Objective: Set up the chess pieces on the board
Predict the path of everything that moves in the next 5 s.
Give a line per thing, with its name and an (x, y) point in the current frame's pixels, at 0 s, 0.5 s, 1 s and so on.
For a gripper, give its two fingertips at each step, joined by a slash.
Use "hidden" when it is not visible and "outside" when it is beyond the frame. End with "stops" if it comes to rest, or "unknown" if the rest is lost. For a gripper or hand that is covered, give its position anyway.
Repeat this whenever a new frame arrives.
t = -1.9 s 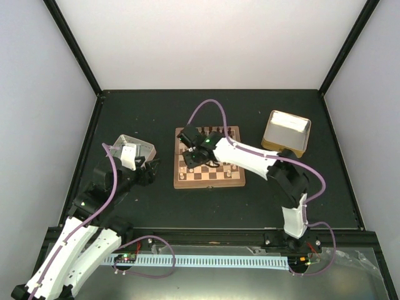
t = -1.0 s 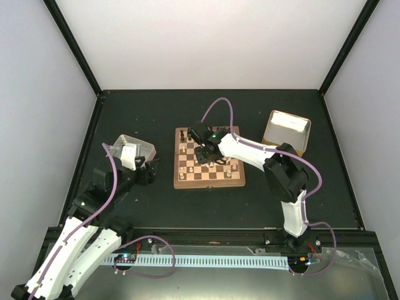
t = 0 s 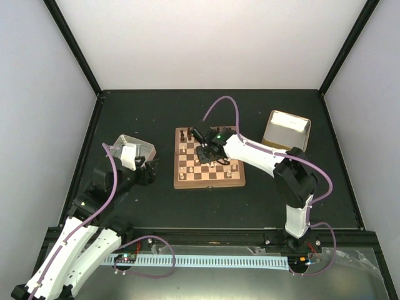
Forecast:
left gripper: (160, 159)/(157, 166) (160, 159)/(157, 166) (160, 159)/(157, 166) (172, 160)/(171, 165) (184, 152)/(183, 158) (188, 146)/(184, 151) (186, 146)/(182, 150) (186, 146)/(182, 149) (189, 149)/(187, 152) (196, 154)/(195, 157) (198, 156)/(197, 160)
right gripper: (199, 159)/(201, 163) (194, 169)/(198, 171) (193, 169)/(197, 171) (202, 162)/(205, 166) (211, 160)/(213, 165) (214, 161)/(216, 165) (214, 161)/(216, 165) (213, 161)/(215, 166) (207, 159)/(208, 164) (195, 154)/(196, 160) (194, 156)/(196, 160)

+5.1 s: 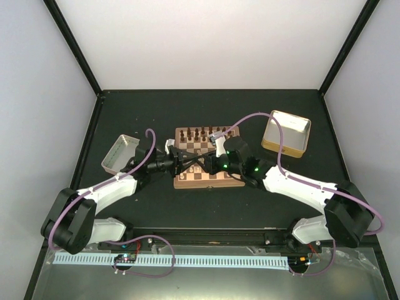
white pawn: hidden (198, 156) hidden hidden hidden hidden (204, 169) stops
left gripper: (199, 155)/(198, 161) (198, 154)/(196, 161) (185, 152)/(180, 160) (162, 148)/(160, 160) (155, 147)/(154, 159) stops
right gripper: (194, 157)/(196, 160) (194, 158)/(195, 161) (201, 160)/(203, 163) (202, 167)/(205, 169) (202, 169)/(204, 171) (201, 169)/(204, 171) (200, 166)/(204, 169) (204, 158)/(208, 161) (206, 157)/(211, 160) stops

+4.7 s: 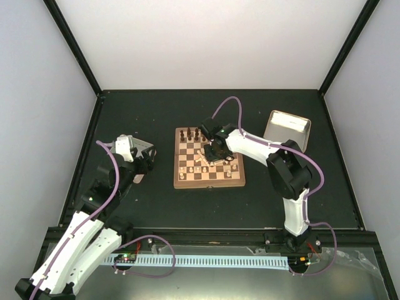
white chess piece: (226, 162) (226, 162) hidden hidden hidden (225, 164) (225, 164) (224, 160) (220, 158) (212, 156) (203, 152)
left gripper: (154, 146)/(154, 159) (154, 146)/(154, 159) (155, 147)/(154, 159) (155, 147)/(155, 159) (156, 147)/(155, 159) (158, 147)/(156, 159) (159, 148)/(158, 159) (166, 149)/(163, 160) (182, 154)/(178, 161) (194, 157)/(193, 162) (203, 158)/(205, 162)
right gripper: (208, 158)/(212, 161) (210, 154)/(214, 157) (217, 163)/(222, 166) (219, 165)/(224, 168) (218, 162)/(222, 165) (215, 156)/(220, 159) (216, 157)/(220, 159) (217, 154)/(221, 156) (216, 152)/(220, 154) (209, 149)/(212, 152) (200, 146)/(202, 149)

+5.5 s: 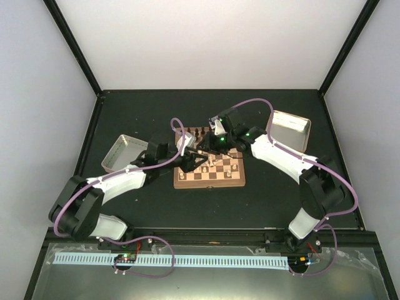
white chess piece: (201, 152) (200, 148) (201, 145) (202, 144) (204, 143) hidden hidden (224, 154) hidden hidden hidden
white chess piece: (198, 160) (198, 160) hidden hidden hidden hidden hidden hidden hidden (204, 142) (206, 141)
left gripper: (206, 156)/(207, 159) (208, 155)/(208, 159) (206, 152)/(206, 156) (205, 152)/(205, 155) (204, 151)/(203, 154) (199, 150)/(199, 153) (195, 152)/(194, 155) (195, 151)/(194, 154) (200, 144)/(199, 147) (205, 138)/(203, 142) (206, 137)/(205, 141)
right gripper: (197, 147)/(199, 150) (197, 142)/(199, 145) (199, 140)/(202, 143) (200, 138)/(202, 142) (202, 137)/(204, 141) (220, 146)/(222, 149) (220, 151)/(223, 153) (217, 147)/(220, 150) (213, 143)/(213, 148) (209, 140)/(207, 146) (209, 136)/(205, 145)

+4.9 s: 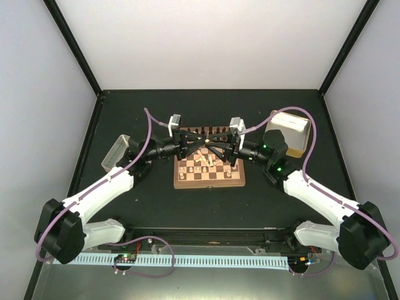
white chess piece: (206, 141) hidden hidden (202, 135) (202, 137) (201, 141) (196, 143) (169, 144) (161, 147) stops
left gripper: (206, 137)/(205, 141) (206, 137)/(206, 141) (204, 134)/(204, 144) (200, 134)/(201, 144) (198, 133)/(199, 140) (197, 135)/(197, 140) (194, 138)/(194, 142) (168, 141)/(167, 145) (161, 144)/(160, 148) stops
right gripper: (209, 136)/(206, 145) (207, 135)/(204, 143) (205, 136)/(204, 139) (207, 135)/(207, 139) (208, 136)/(207, 140) (208, 139)/(207, 143) (213, 137)/(213, 140) (218, 154)/(221, 157) (215, 172)/(219, 175) (213, 173)/(217, 176) (211, 173)/(216, 175)

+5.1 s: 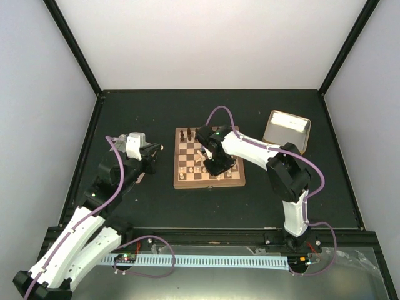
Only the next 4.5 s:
white chess piece: (161, 147) (161, 147) (161, 147) (161, 147) (162, 148) (162, 148) (168, 150) (181, 154) hidden hidden
left gripper: (161, 144)/(160, 148) (161, 144)/(160, 148) (161, 144)/(160, 148) (161, 144)/(160, 148) (161, 145)/(161, 149) (161, 145)/(161, 149) (167, 147)/(167, 151) (183, 154)/(182, 158) (209, 170)/(207, 173) (217, 175)/(214, 177)
right gripper: (211, 172)/(216, 175) (213, 176)/(217, 178) (207, 167)/(211, 170) (213, 166)/(218, 168) (218, 166)/(223, 169) (220, 167)/(224, 169) (223, 162)/(227, 165) (231, 155)/(234, 158) (239, 157)/(242, 161) (245, 155)/(249, 159)

